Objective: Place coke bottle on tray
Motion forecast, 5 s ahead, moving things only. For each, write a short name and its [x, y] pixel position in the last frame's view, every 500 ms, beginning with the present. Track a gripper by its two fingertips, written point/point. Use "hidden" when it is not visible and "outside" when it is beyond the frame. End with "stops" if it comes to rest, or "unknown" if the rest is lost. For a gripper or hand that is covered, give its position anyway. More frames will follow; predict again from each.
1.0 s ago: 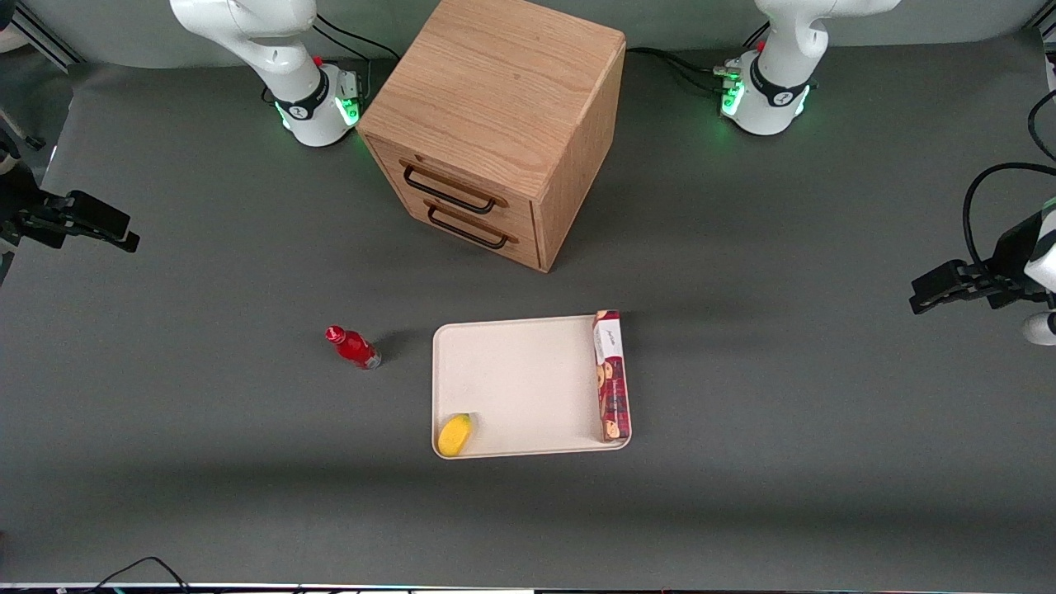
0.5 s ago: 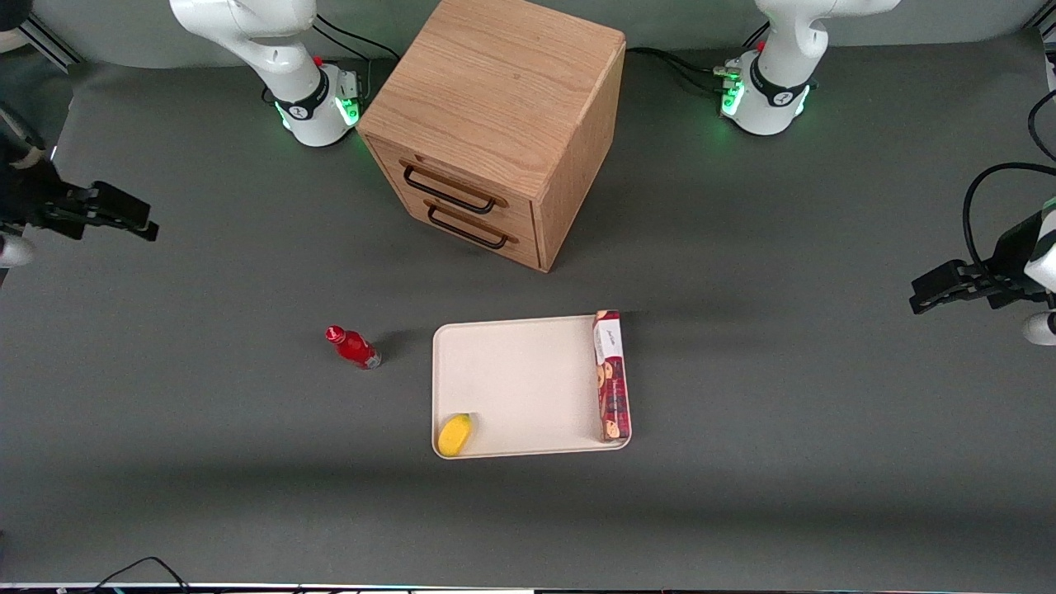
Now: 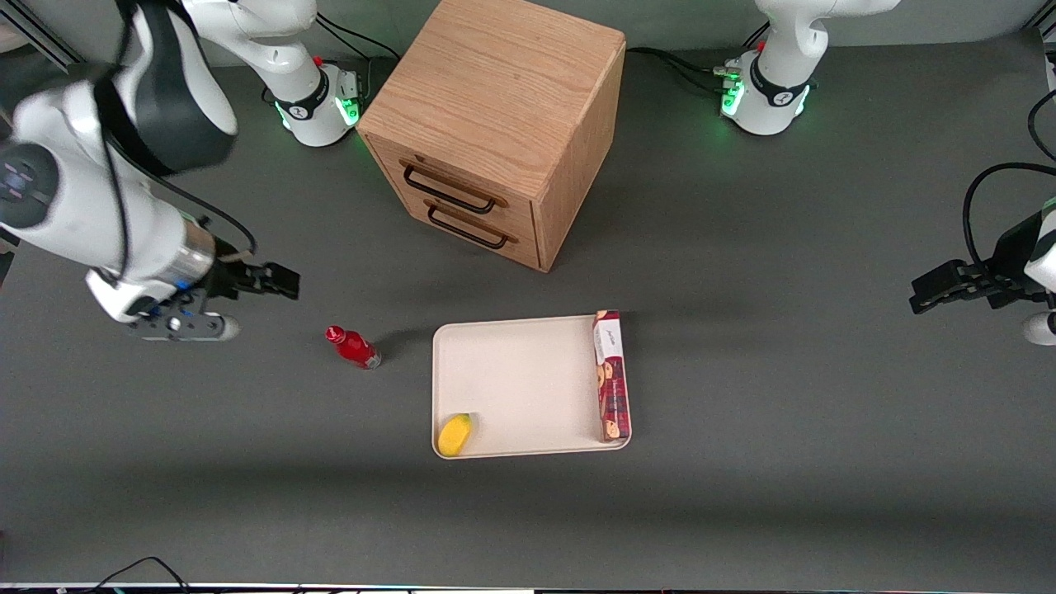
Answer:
red coke bottle: [353, 348] [353, 348] [353, 348] [346, 346] [322, 323] [346, 291] [429, 323] [460, 347] stops
gripper: [237, 292]/[292, 292] [298, 322]/[345, 326] [319, 333]/[358, 338] [332, 336]/[347, 338] [284, 308]/[303, 310] [328, 254]/[348, 258] [416, 315]/[433, 322] [450, 331]/[465, 337] [420, 330]/[457, 345] [233, 233]/[303, 242] [136, 247]/[198, 250]

